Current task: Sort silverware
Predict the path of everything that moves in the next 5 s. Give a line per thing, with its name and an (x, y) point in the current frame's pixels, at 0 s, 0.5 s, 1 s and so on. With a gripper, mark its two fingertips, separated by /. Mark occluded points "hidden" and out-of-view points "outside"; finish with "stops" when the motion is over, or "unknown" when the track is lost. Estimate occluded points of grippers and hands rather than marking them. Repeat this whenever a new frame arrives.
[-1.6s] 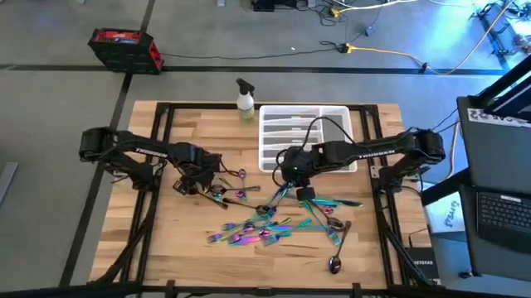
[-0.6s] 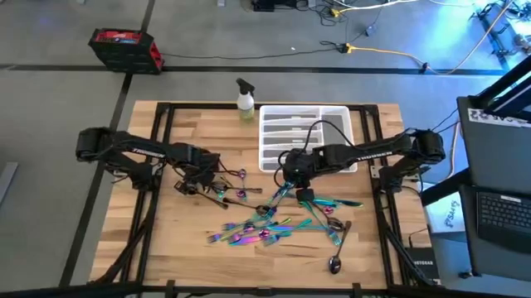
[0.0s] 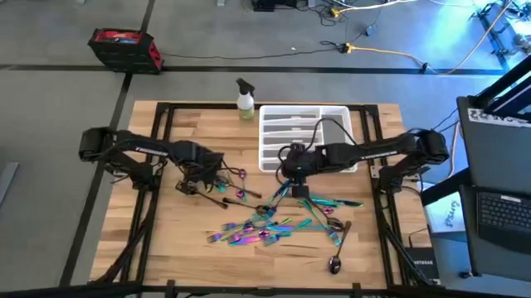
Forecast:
iridescent fork: (217, 182) (234, 171) (250, 160) (264, 148) (255, 142) stops
left gripper: (213, 184)/(216, 180) (229, 174)/(231, 171) (245, 164)/(246, 161) (262, 153)/(263, 150) (260, 147)/(260, 144) stops
right gripper: (285, 184)/(284, 173) (286, 170)/(286, 160) (288, 156)/(288, 147) (292, 163)/(291, 155) (286, 155)/(285, 149) (273, 150)/(273, 145) (268, 148)/(268, 144) (263, 148)/(263, 144) (259, 148)/(259, 143) stops

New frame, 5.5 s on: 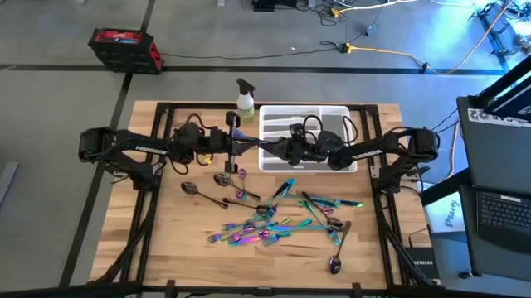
iridescent fork: (251, 141) (251, 141) (250, 142) (246, 142) (246, 145) (250, 149) (256, 134) (263, 115) (275, 111) (283, 113) (282, 113)
left gripper: (258, 144)/(259, 141) (259, 144)/(259, 141) (260, 144)/(260, 141) (259, 143)/(259, 138) (260, 143)/(260, 137) (262, 145)/(262, 136) (259, 146)/(259, 137) (255, 147)/(255, 138) (253, 153)/(253, 144) (252, 159)/(252, 150) (252, 159)/(252, 151)
right gripper: (257, 147)/(258, 142) (259, 144)/(260, 141) (260, 143)/(261, 140) (262, 140)/(262, 137) (264, 134)/(265, 131) (266, 130)/(267, 128) (274, 119)/(275, 117) (283, 106)/(285, 104) (291, 108)/(292, 105) (293, 114)/(293, 110) (285, 113)/(286, 109)

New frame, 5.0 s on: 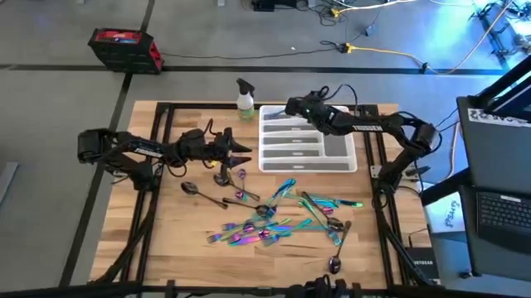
left gripper: (252, 159)/(252, 151) (251, 162)/(252, 154) (251, 165)/(252, 156) (251, 166)/(252, 157) (251, 167)/(251, 159) (251, 168)/(251, 160) (244, 189)/(249, 180) (225, 202)/(234, 189) (210, 200)/(218, 188) (205, 201)/(212, 190) (208, 198)/(212, 191)
right gripper: (285, 113)/(286, 109) (280, 117)/(280, 113) (280, 118)/(280, 113) (278, 119)/(279, 112) (272, 124)/(276, 113) (260, 137)/(271, 117) (257, 180)/(258, 167) (259, 193)/(258, 182) (260, 193)/(258, 182) (260, 189)/(258, 177) (260, 178)/(260, 167)

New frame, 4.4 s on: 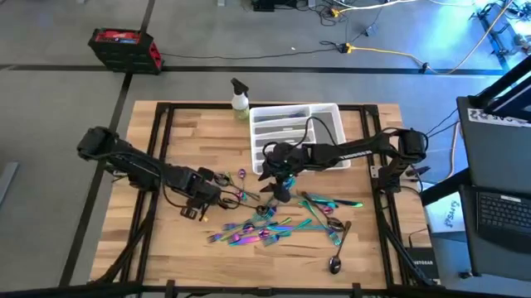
black spoon: (202, 195) (206, 195) (209, 194) (219, 188) (240, 173) (257, 137) (263, 113) (260, 102) stops
left gripper: (205, 201)/(212, 190) (207, 199)/(212, 191) (210, 197)/(213, 191) (219, 190)/(220, 187) (237, 177)/(239, 174) (256, 142)/(256, 138) (265, 118)/(263, 114) (264, 105)/(261, 102) stops
right gripper: (260, 191)/(258, 180) (260, 180)/(259, 169) (260, 169)/(261, 158) (268, 155)/(270, 143) (290, 136)/(293, 120) (293, 138)/(299, 128) (274, 138)/(279, 129) (266, 136)/(273, 126) (262, 127)/(270, 116) (264, 122)/(271, 114) (266, 115)/(270, 110)

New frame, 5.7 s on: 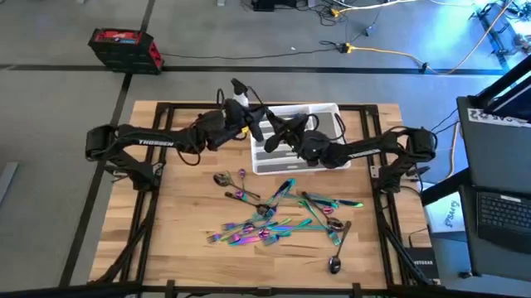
black spoon: (264, 106) (270, 100) (277, 94) (277, 115) (277, 132) (279, 137) stops
left gripper: (267, 111)/(264, 104) (259, 131)/(258, 124) (251, 151)/(251, 143) (243, 161)/(247, 153) (237, 169)/(243, 161) (237, 172)/(244, 163) (237, 172)/(244, 164) (237, 172)/(244, 164) (237, 172)/(244, 164) (237, 172)/(244, 164) (231, 179)/(238, 169)
right gripper: (266, 113)/(269, 109) (275, 107)/(278, 103) (285, 101)/(286, 98) (289, 118)/(290, 114) (292, 132)/(293, 128) (292, 136)/(293, 133) (291, 138)/(292, 135) (291, 139)/(292, 135) (291, 141)/(291, 133) (288, 141)/(288, 132) (278, 144)/(278, 134)

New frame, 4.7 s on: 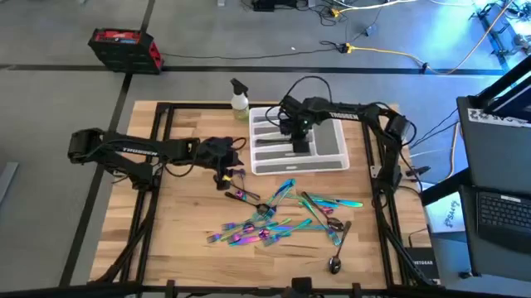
black spoon: (236, 185) (236, 185) (236, 185) (237, 185) (238, 184) (239, 183) (239, 182) (239, 182) (242, 178) (245, 172) (249, 167)
small iridescent spoon: (236, 186) (236, 186) (236, 186) (235, 184) (235, 182) (235, 180) (235, 180) (235, 179) (238, 175) (241, 173) (243, 180)
left gripper: (237, 172)/(244, 164) (227, 183)/(234, 172) (227, 187)/(233, 176) (228, 186)/(233, 178) (229, 185)/(233, 179) (231, 185)/(232, 180) (231, 184)/(232, 180) (232, 183)/(233, 179) (235, 180)/(236, 176) (239, 176)/(240, 171) (242, 172)/(243, 168)
right gripper: (288, 141)/(288, 132) (271, 146)/(271, 136) (261, 155)/(261, 145) (262, 153)/(262, 143) (263, 152)/(263, 142) (264, 151)/(264, 141) (263, 168)/(258, 160) (260, 184)/(251, 176) (262, 190)/(252, 182) (267, 193)/(257, 185) (275, 192)/(266, 182)

